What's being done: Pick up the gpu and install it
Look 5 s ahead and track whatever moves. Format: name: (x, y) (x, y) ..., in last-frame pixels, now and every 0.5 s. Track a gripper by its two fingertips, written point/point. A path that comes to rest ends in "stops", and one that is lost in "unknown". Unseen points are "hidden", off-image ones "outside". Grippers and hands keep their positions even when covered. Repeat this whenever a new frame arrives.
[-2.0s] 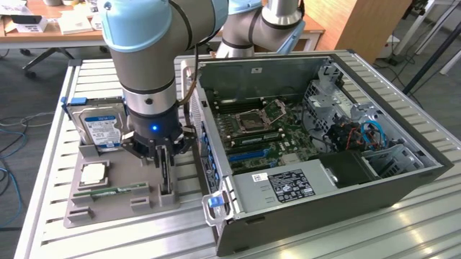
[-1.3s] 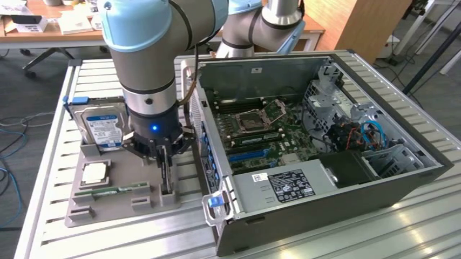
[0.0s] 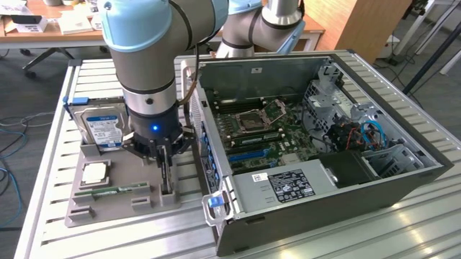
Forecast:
graphics card: (164, 161) (164, 160) (163, 158) (162, 153) (161, 147) (161, 140) (160, 132) (159, 124) (158, 116) (157, 106) (155, 95)
gripper: (170, 164)/(161, 165) (170, 164)/(161, 165) (169, 161)/(161, 162) (168, 156)/(160, 157) (168, 149)/(159, 151) (167, 142)/(158, 143) (166, 134)/(156, 136) (165, 126)/(155, 127) (164, 117)/(153, 118) (162, 107)/(152, 108) (161, 97)/(150, 98)

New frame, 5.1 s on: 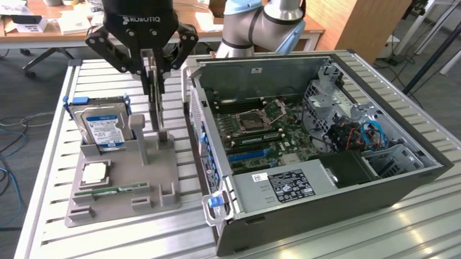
graphics card: (155, 93) (154, 85) (153, 78) (154, 77) (161, 76) (173, 75) (185, 74) (199, 74) (213, 73) (228, 72) (242, 70)
gripper: (161, 95)/(150, 96) (160, 86)/(148, 87) (159, 80)/(147, 80) (159, 79)/(147, 80) (166, 79)/(154, 79) (177, 78)/(166, 78) (189, 77)/(178, 78) (202, 76)/(192, 76) (217, 75)/(206, 75) (230, 74)/(220, 74) (243, 72)/(233, 73)

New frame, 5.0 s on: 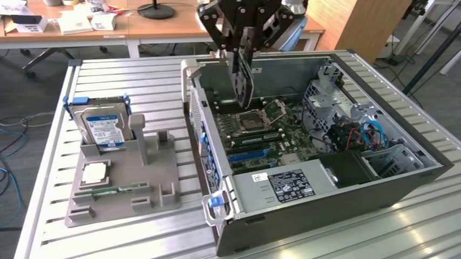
graphics card: (242, 70) (256, 69) (268, 68) (280, 67) (290, 66) (298, 65) stops
gripper: (243, 72)/(233, 73) (256, 71)/(247, 72) (268, 70)/(259, 71) (280, 69)/(271, 70) (292, 68)/(283, 69) (302, 67)/(293, 68) stops

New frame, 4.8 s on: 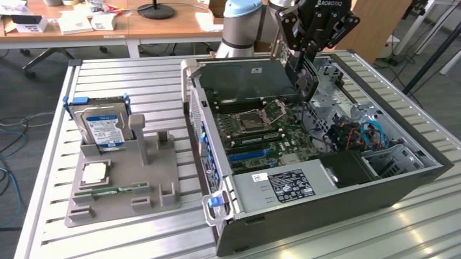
graphics card: (299, 67) (298, 67) (297, 67) (296, 67) (295, 67) (294, 67) (292, 66) (291, 66) (289, 66) stops

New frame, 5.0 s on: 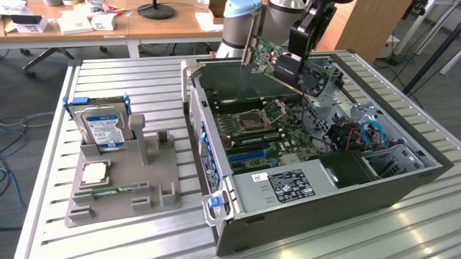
graphics card: (287, 67) (286, 67) (284, 68) (283, 68) (282, 69) (281, 70) (281, 71) (280, 72) stops

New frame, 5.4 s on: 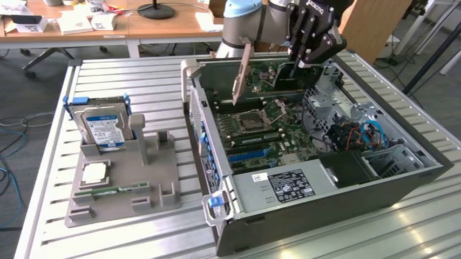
graphics card: (279, 75) (282, 76) (283, 76) (283, 76) (282, 77) (281, 80) (280, 84) (278, 89) (276, 93) (275, 97) (274, 100)
gripper: (289, 73)/(293, 79) (291, 73)/(295, 79) (293, 73)/(297, 79) (293, 74)/(297, 79) (293, 74)/(297, 79) (292, 77)/(296, 82) (290, 81)/(294, 87) (289, 85)/(293, 90) (287, 89)/(291, 94) (286, 92)/(290, 98) (285, 96)/(288, 102)

